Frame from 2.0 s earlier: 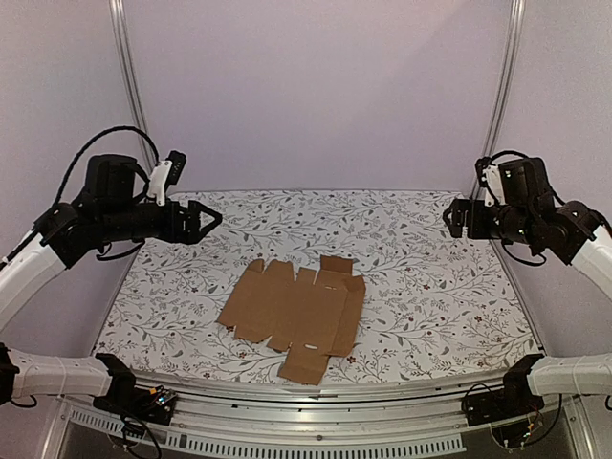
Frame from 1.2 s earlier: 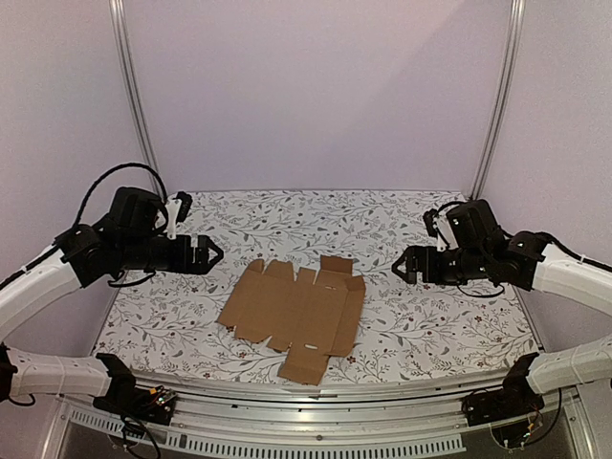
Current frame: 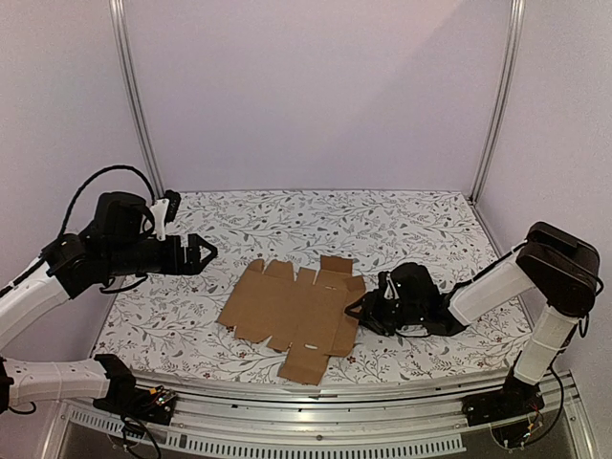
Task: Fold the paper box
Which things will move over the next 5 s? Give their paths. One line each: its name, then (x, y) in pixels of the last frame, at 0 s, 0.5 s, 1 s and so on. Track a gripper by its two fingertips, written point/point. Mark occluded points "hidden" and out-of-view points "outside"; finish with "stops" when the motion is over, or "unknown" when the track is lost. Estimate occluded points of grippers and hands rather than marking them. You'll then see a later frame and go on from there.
brown cardboard box blank: (295, 312) (292, 301) (293, 287) (316, 281) (345, 289) (354, 298) (351, 301) (341, 292) (330, 293) (319, 295) (310, 295)
robot's left gripper: (184, 252)/(216, 252) (186, 254)/(219, 255) (180, 243)/(214, 245) (173, 237)/(207, 239) (182, 245)/(215, 246) (204, 252)/(235, 249) (232, 265)/(259, 260) (268, 245)/(278, 241) (286, 233)/(286, 233) (289, 234)/(289, 234) (298, 238)/(298, 238)
robot's right gripper: (346, 311)/(354, 319) (349, 316)/(349, 316) (339, 267)/(339, 267) (352, 244)/(352, 244) (358, 245)/(358, 244) (345, 244)/(345, 244) (343, 253)/(343, 253) (343, 240)/(343, 240) (339, 247)/(339, 247) (332, 240)/(333, 240) (327, 239)/(327, 238)

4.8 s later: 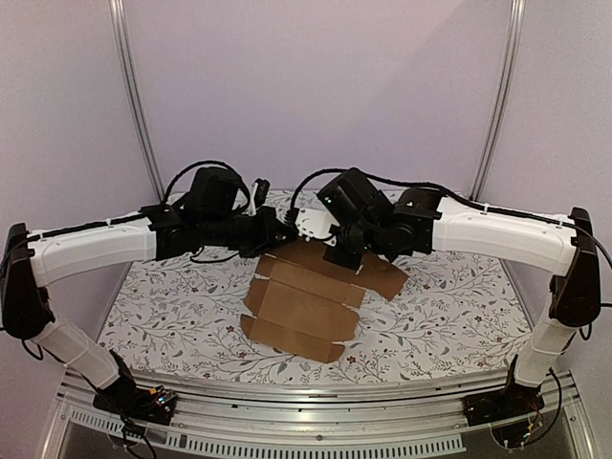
brown cardboard box blank: (312, 296) (306, 294) (300, 292) (295, 291) (289, 294) (286, 293) (284, 291) (283, 289) (283, 286) (305, 295) (329, 304)
robot's left gripper: (295, 237)/(295, 237) (291, 238)/(291, 238) (255, 252)/(255, 252) (238, 255)/(238, 255) (238, 254)/(238, 254) (238, 261)/(239, 261) (248, 264)/(249, 264) (259, 270)/(259, 270) (257, 267)/(258, 267) (249, 259)/(249, 259) (238, 264)/(238, 264)
robot's right gripper: (329, 239)/(329, 239) (328, 239)/(328, 239) (328, 241)/(328, 241) (325, 248)/(325, 248) (320, 255)/(321, 255) (320, 249)/(320, 249) (320, 246)/(320, 245) (319, 247)/(319, 247) (320, 245)/(320, 244) (333, 245)/(333, 245) (334, 249)/(334, 249)

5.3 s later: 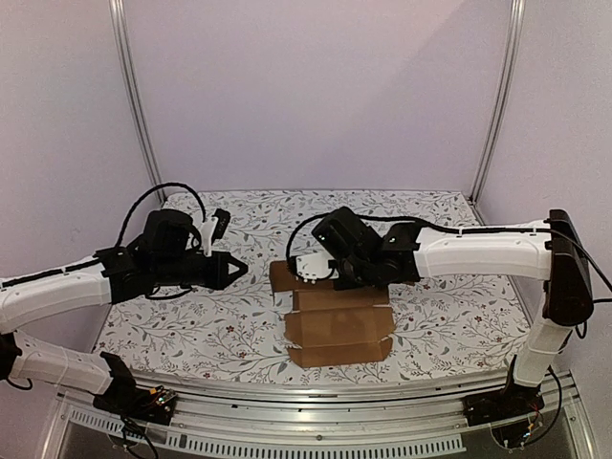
brown cardboard box blank: (341, 309) (339, 309) (337, 312) (336, 313) (335, 314) (334, 317) (334, 319) (334, 324) (332, 327) stops
robot's left gripper: (246, 269)/(246, 269) (258, 280)/(258, 280) (261, 281)/(261, 281) (272, 288)/(273, 288) (274, 293)/(275, 293) (271, 295)/(282, 297) (272, 293)/(284, 297) (274, 293)/(287, 299) (274, 297)/(286, 304) (270, 301)/(284, 309) (268, 305)/(282, 313)
robot's right gripper: (335, 258)/(335, 257) (329, 259)/(329, 259) (327, 269)/(327, 268) (326, 266)/(326, 266) (326, 268)/(326, 267) (326, 270)/(326, 269) (326, 271)/(326, 271) (326, 279)/(326, 279) (326, 282)/(326, 281) (322, 280)/(323, 280) (319, 286)/(319, 286)

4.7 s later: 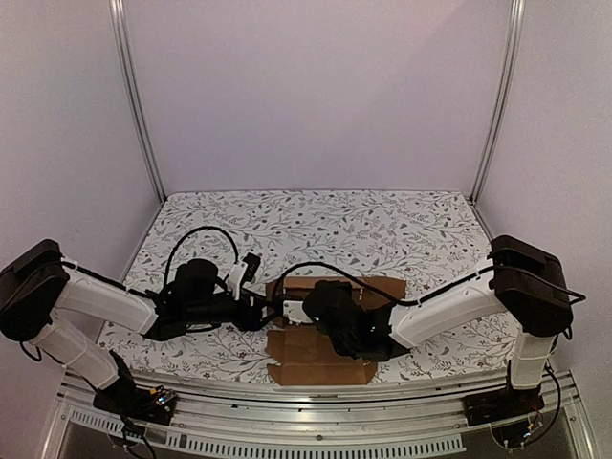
brown cardboard box blank: (329, 327) (330, 329) (330, 332) (333, 334) (335, 336) (337, 338) (335, 338) (327, 336) (322, 330) (316, 319) (319, 317)
robot's left gripper: (269, 302)/(283, 310) (268, 309)/(282, 317) (268, 312)/(282, 320) (271, 315)/(284, 323) (275, 310)/(283, 317) (269, 312)/(282, 321) (270, 318)/(285, 328) (271, 320)/(286, 330) (257, 318)/(273, 329) (247, 311)/(264, 322) (243, 310)/(261, 321)
robot's right gripper: (322, 283)/(322, 282) (319, 287)/(319, 286) (318, 287)/(318, 287) (321, 287)/(321, 285) (314, 289)/(315, 284) (317, 292)/(318, 288) (318, 292)/(318, 289) (317, 290)/(317, 290) (315, 294)/(315, 293) (307, 279)/(307, 279) (308, 284)/(308, 284)

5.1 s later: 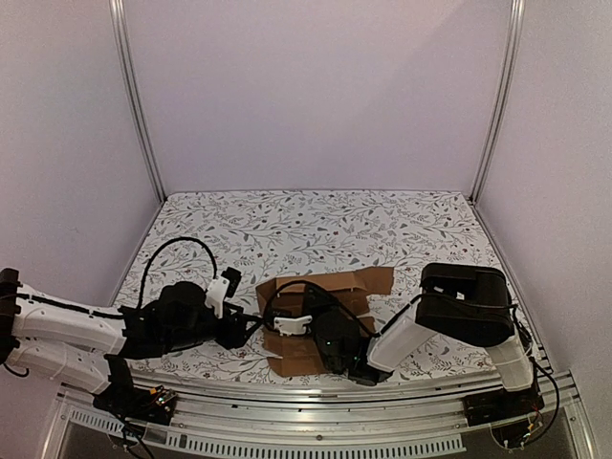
brown cardboard box blank: (320, 318) (325, 320) (327, 320) (329, 318) (331, 318) (333, 318) (334, 318) (337, 318) (338, 320) (332, 326) (325, 333)
robot's left gripper: (243, 310)/(261, 320) (254, 306)/(272, 314) (269, 300)/(285, 308) (273, 303)/(289, 310) (279, 306)/(289, 311) (284, 307)/(290, 310) (283, 304)/(296, 309) (290, 302)/(298, 305) (296, 301)/(298, 302) (295, 300)/(296, 300) (290, 299)/(291, 299)
robot's right gripper: (310, 285)/(310, 285) (315, 287)/(315, 287) (315, 287)/(315, 287) (317, 287)/(317, 287) (320, 287)/(320, 287) (320, 286)/(320, 286) (321, 287)/(321, 286) (324, 287)/(324, 287) (327, 287)/(328, 286) (317, 298)/(326, 274) (319, 302)/(339, 258)

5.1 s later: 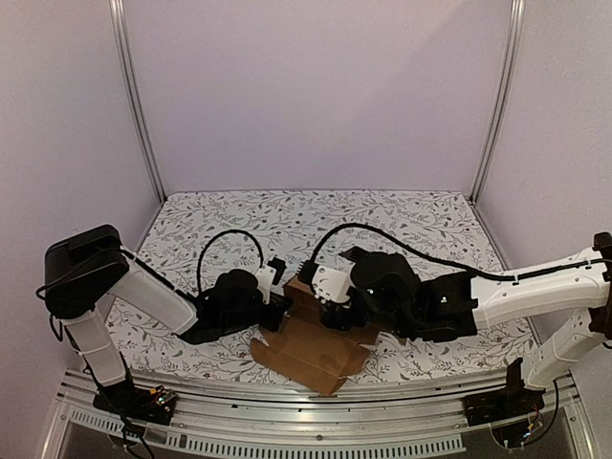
brown cardboard box blank: (323, 335) (324, 340) (324, 343) (323, 345) (320, 346) (319, 347) (319, 347) (318, 346) stops
robot's left gripper: (290, 301)/(291, 301) (292, 306)/(293, 306) (294, 309)/(295, 309) (293, 308)/(300, 313) (298, 302)/(308, 310) (304, 304)/(304, 304) (302, 303)/(303, 303) (299, 303)/(300, 304) (288, 304)/(297, 309) (293, 307)/(294, 307) (289, 303)/(290, 304)
robot's right gripper: (320, 301)/(342, 255) (317, 286)/(341, 264) (313, 289)/(329, 282) (310, 293)/(318, 291) (309, 295)/(315, 294) (308, 295)/(314, 294) (306, 295)/(314, 294) (304, 298)/(313, 296) (304, 300)/(311, 299) (303, 300)/(310, 299) (301, 302)/(317, 299)

